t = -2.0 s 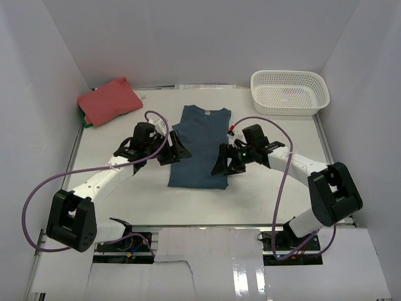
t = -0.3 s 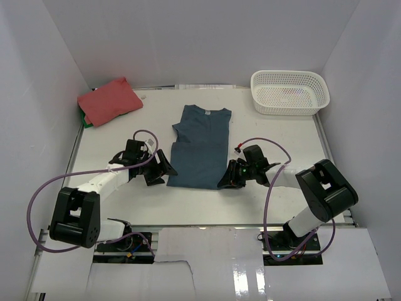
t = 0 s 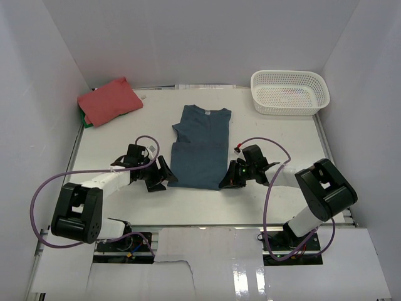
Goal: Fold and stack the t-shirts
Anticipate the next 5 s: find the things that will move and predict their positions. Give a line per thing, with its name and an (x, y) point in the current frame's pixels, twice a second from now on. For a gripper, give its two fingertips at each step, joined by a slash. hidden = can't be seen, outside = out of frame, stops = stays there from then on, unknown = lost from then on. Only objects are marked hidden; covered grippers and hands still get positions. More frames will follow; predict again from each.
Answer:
blue t-shirt: (200, 149) (200, 149) (200, 149) (200, 149) (199, 152) (198, 157) (197, 162) (198, 160) (198, 150) (197, 143) (196, 140)
robot's left gripper: (166, 188)/(177, 180) (171, 184)/(179, 177) (167, 186)/(175, 179) (168, 186)/(176, 178) (174, 182)/(174, 182) (176, 195)/(176, 195) (175, 202)/(175, 202) (177, 185)/(177, 185) (172, 168)/(172, 168) (173, 146)/(173, 146) (169, 131)/(169, 131)
robot's right gripper: (220, 186)/(220, 186) (220, 186)/(220, 186) (220, 186)/(220, 186) (220, 186)/(220, 186) (222, 186)/(222, 186) (226, 191)/(226, 191) (225, 196)/(225, 196) (224, 193)/(224, 193) (218, 172)/(218, 172) (217, 153)/(217, 153) (218, 139)/(218, 139)

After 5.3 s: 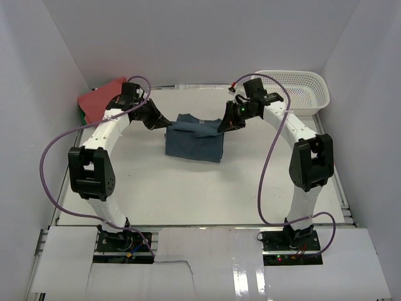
blue t-shirt: (195, 139) (195, 136) (195, 134) (196, 132) (196, 130) (196, 130) (196, 130) (195, 131) (195, 133) (199, 145) (203, 163)
robot's left gripper: (171, 124)/(171, 124) (173, 114)/(173, 114) (175, 113)/(175, 113) (177, 110)/(180, 107) (174, 98)/(180, 91) (167, 100)/(179, 95) (169, 115)/(179, 111) (171, 125)/(180, 122) (175, 133)/(183, 129) (179, 144)/(189, 141) (180, 172)/(190, 168)
robot's right gripper: (219, 131)/(219, 131) (218, 125)/(218, 125) (218, 123)/(218, 123) (218, 120)/(223, 122) (217, 111)/(228, 114) (218, 118)/(230, 121) (215, 127)/(225, 132) (214, 131)/(218, 133) (214, 133)/(217, 134) (215, 138)/(218, 139) (223, 165)/(227, 166)

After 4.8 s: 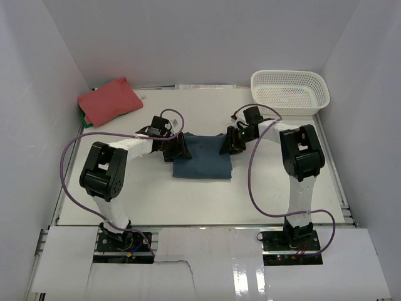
blue t-shirt: (203, 157) (204, 172) (204, 177) stops
robot's left gripper: (181, 160)/(191, 157) (176, 181)/(187, 176) (169, 158)/(182, 153) (185, 168)/(185, 168) (194, 179)/(194, 179) (192, 193)/(192, 193) (192, 193)/(192, 193) (191, 196)/(191, 196) (190, 196)/(190, 196) (200, 175)/(200, 175) (213, 190)/(213, 190)
robot's right gripper: (220, 153)/(223, 154) (224, 174)/(231, 175) (227, 171)/(238, 172) (226, 169)/(226, 169) (203, 170)/(203, 170) (189, 170)/(189, 170) (185, 171)/(185, 171) (179, 155)/(179, 155) (185, 137)/(185, 137) (201, 159)/(201, 159) (210, 173)/(210, 173)

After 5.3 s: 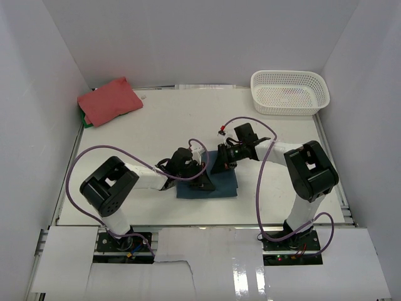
blue t-shirt: (206, 175) (206, 175) (205, 174) (205, 174) (205, 174) (205, 174) (205, 174) (210, 174) (199, 156) (184, 132) (178, 114)
robot's left gripper: (214, 188)/(214, 188) (209, 194)/(209, 194) (209, 194)/(209, 194) (205, 157)/(218, 158) (171, 180)/(188, 178) (170, 184)/(186, 181) (180, 179)/(188, 177) (188, 179)/(189, 178) (183, 171)/(183, 171) (167, 129)/(167, 129) (162, 109)/(162, 109)
robot's right gripper: (211, 172)/(211, 172) (213, 168)/(213, 168) (210, 148)/(210, 148) (211, 133)/(216, 133) (217, 146)/(228, 145) (219, 150)/(230, 149) (220, 153)/(231, 151) (220, 153)/(231, 152) (223, 153)/(234, 151) stops

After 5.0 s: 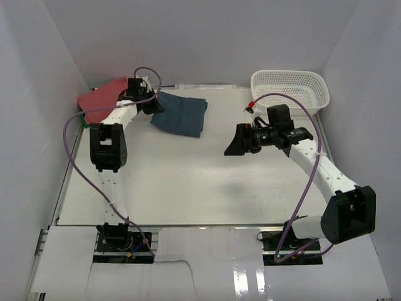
blue t-shirt: (180, 115) (165, 104) (138, 90) (133, 91) (120, 90) (113, 90) (111, 95) stops
robot's left gripper: (162, 110)/(162, 110) (148, 100)/(148, 100) (126, 84)/(126, 84) (115, 88)/(115, 88) (102, 84)/(102, 84) (94, 86)/(94, 86) (91, 101)/(95, 96) (84, 107)/(94, 94) (92, 95)/(107, 83) (109, 145)/(127, 136) (105, 150)/(124, 141)
robot's right gripper: (224, 153)/(235, 151) (225, 155)/(236, 154) (225, 155)/(237, 155) (224, 156)/(236, 156) (223, 159)/(234, 159) (222, 159)/(234, 159) (222, 159)/(234, 159) (222, 159)/(234, 160) (221, 158)/(233, 158) (224, 158)/(236, 157) (228, 163)/(240, 160)

